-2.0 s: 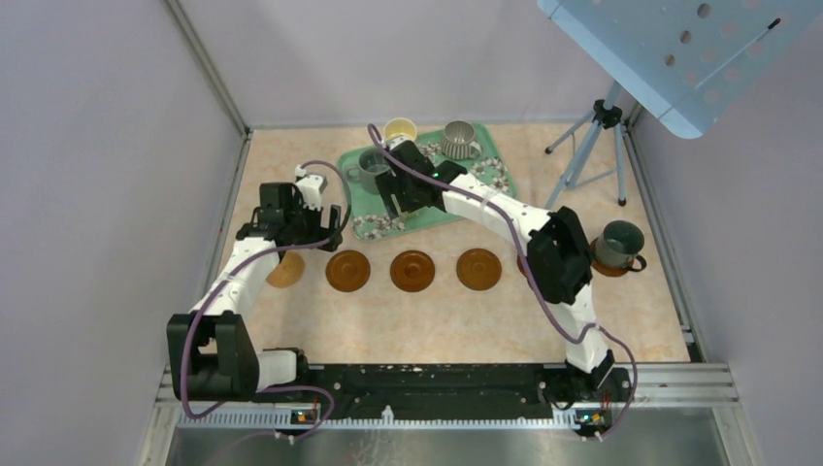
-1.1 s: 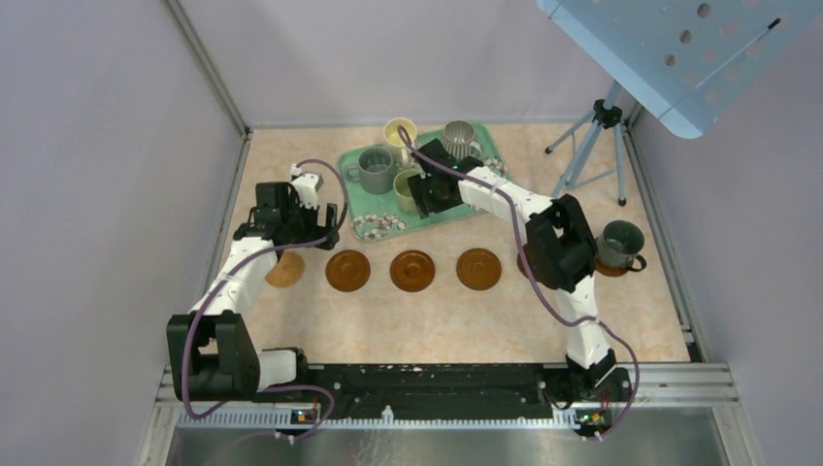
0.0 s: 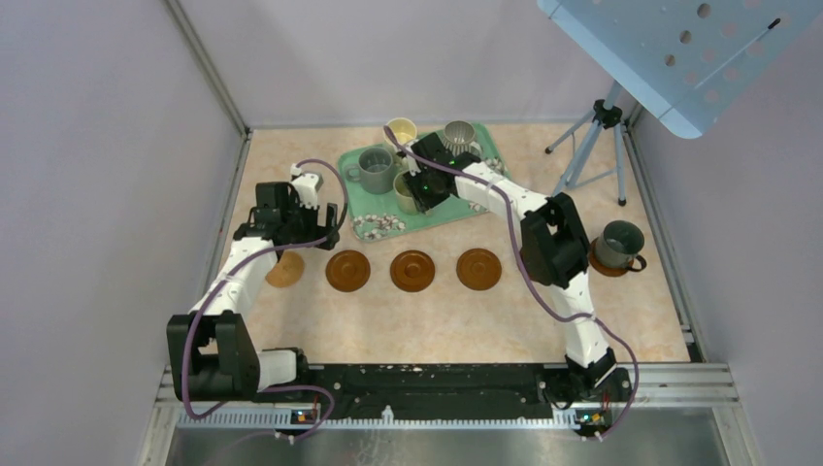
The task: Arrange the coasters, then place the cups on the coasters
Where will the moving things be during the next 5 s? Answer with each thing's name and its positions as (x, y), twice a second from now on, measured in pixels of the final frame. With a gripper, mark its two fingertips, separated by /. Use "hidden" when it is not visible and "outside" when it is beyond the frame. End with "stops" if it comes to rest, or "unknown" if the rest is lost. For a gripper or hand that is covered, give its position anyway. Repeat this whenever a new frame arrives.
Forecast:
light green mug: (410, 192) (413, 193) (436, 200) (470, 246) (480, 252) (482, 256) stops
robot's right gripper: (419, 209)/(428, 203) (425, 210)/(428, 208) (451, 213)/(454, 211) (488, 261)/(491, 258) (498, 267)/(501, 264) (497, 270)/(501, 267) (495, 271)/(498, 268) (492, 277)/(500, 271) (483, 267)/(504, 250) (456, 191)/(479, 172) (464, 161)/(485, 145)

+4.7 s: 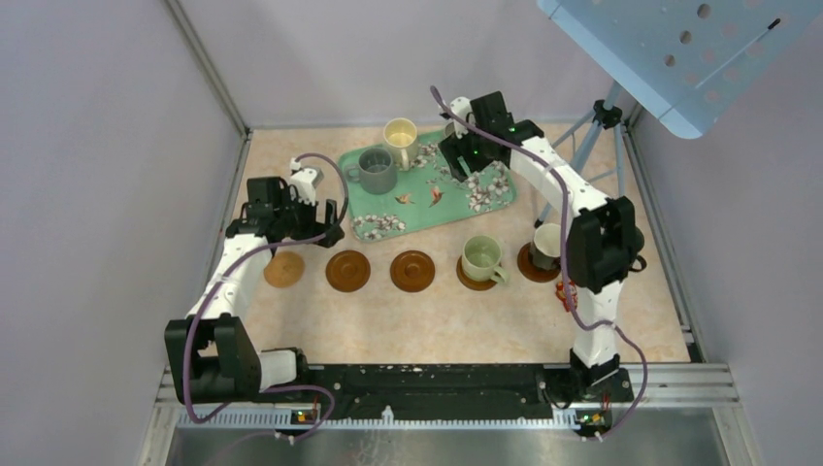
grey striped mug: (459, 140) (459, 140) (459, 140) (457, 141) (454, 145) (437, 157) (415, 176) (403, 223) (409, 253) (408, 258) (407, 260)
robot's right gripper: (454, 174)/(476, 157) (468, 164)/(489, 148) (464, 164)/(484, 148) (466, 158)/(473, 153) (465, 161)/(468, 159) (447, 178)/(450, 175) (434, 187)/(437, 184) (424, 242)/(428, 239) (427, 266)/(431, 263) (427, 270)/(430, 267) (424, 275)/(428, 272)

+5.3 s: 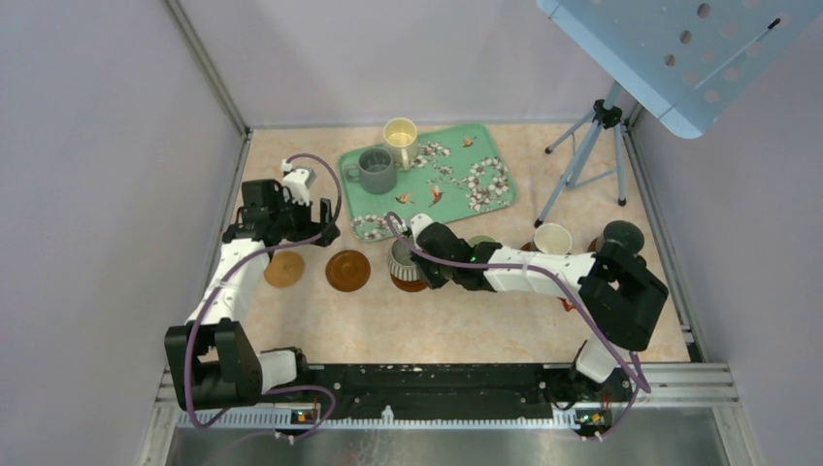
robot's left gripper: (308, 225)/(338, 231) (308, 226)/(338, 232) (308, 226)/(338, 232) (308, 226)/(338, 232) (314, 227)/(343, 235) (325, 231)/(351, 243) (318, 179)/(340, 202) (328, 148)/(343, 173) (350, 169)/(361, 193) (351, 188)/(363, 200) (358, 192)/(372, 201)
robot's right gripper: (423, 275)/(427, 272) (424, 276)/(427, 273) (427, 281)/(430, 278) (420, 294)/(437, 278) (421, 301)/(436, 284) (420, 308)/(437, 286) (434, 238)/(454, 215) (456, 237)/(473, 217) (466, 238)/(484, 219) stops

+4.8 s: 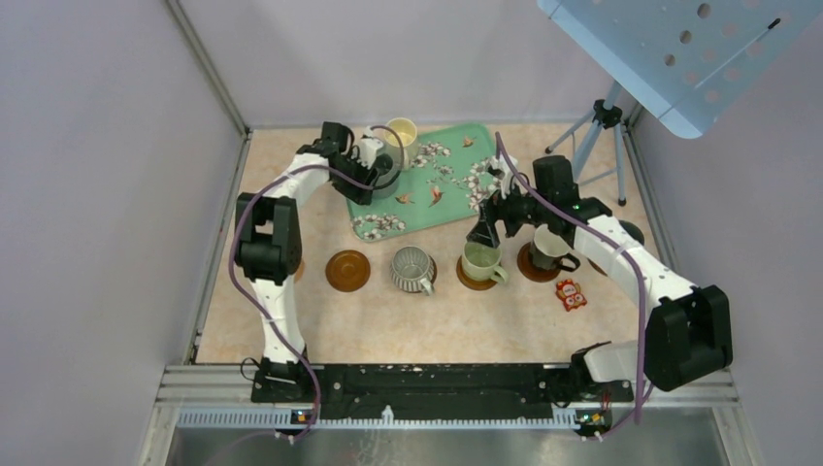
plain grey mug: (381, 173) (377, 172) (368, 172) (327, 170) (282, 207) (273, 252) stops
robot's left gripper: (356, 193)/(371, 203) (362, 191)/(368, 194) (353, 193)/(358, 194) (327, 172)/(333, 172) (270, 220)/(276, 217) (278, 268)/(284, 265) (274, 268)/(280, 265) (275, 270)/(281, 267) (274, 261)/(280, 259) (275, 269)/(281, 266) (270, 268)/(287, 261)

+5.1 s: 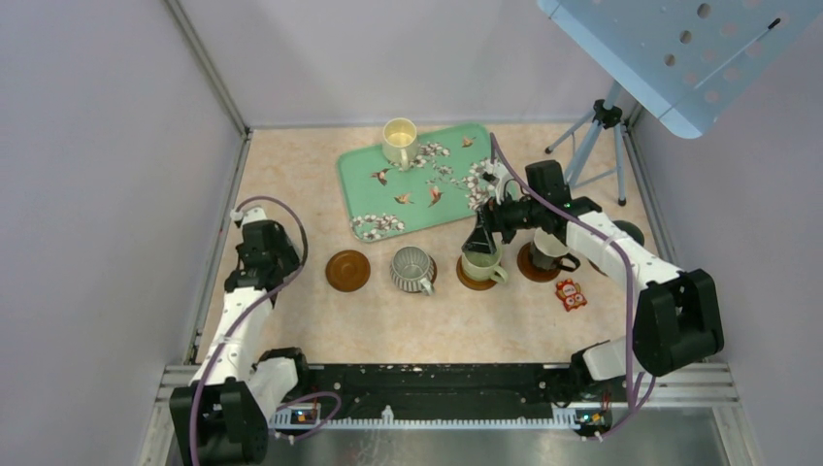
pale yellow mug: (400, 140) (400, 140) (400, 140) (400, 140) hidden hidden (372, 167) (344, 181) (327, 215) (335, 242) (341, 257)
robot's left gripper: (268, 269)/(290, 258) (264, 227)/(298, 218) (349, 174)/(380, 176) (384, 161)/(411, 163) (393, 155)/(414, 156) (395, 156)/(397, 156) (372, 181)/(376, 180) (355, 179)/(360, 178) (328, 225)/(333, 223) (331, 257)/(336, 255) (334, 269)/(338, 267)

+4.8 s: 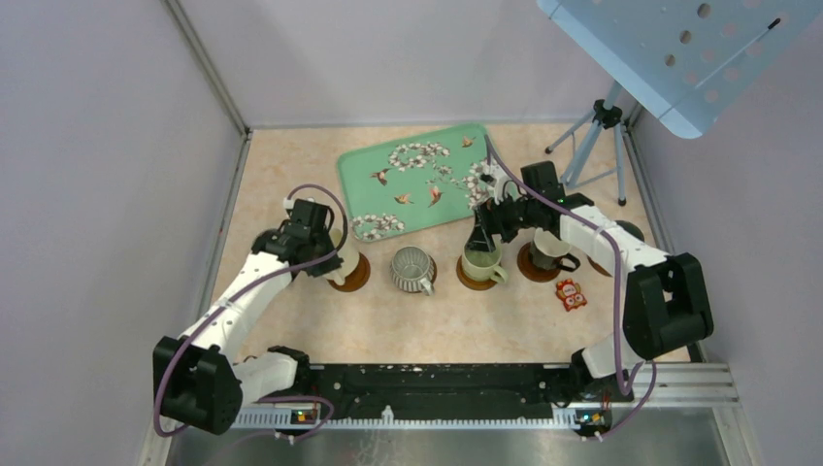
robot's left gripper: (333, 267)/(338, 265) (336, 269)/(341, 268) (341, 271)/(347, 269) (333, 280)/(362, 271) (339, 242)/(373, 239) (262, 193)/(296, 176) (258, 214)/(286, 192) (259, 218)/(285, 195) (261, 221)/(287, 197) stops
robot's right gripper: (466, 247)/(484, 232) (466, 247)/(484, 233) (466, 247)/(484, 233) (466, 247)/(484, 233) (459, 231)/(479, 216) (379, 245)/(400, 220) (335, 271)/(361, 248) (337, 279)/(366, 260) (337, 278)/(362, 263) (342, 286)/(362, 272) (346, 286)/(367, 271)

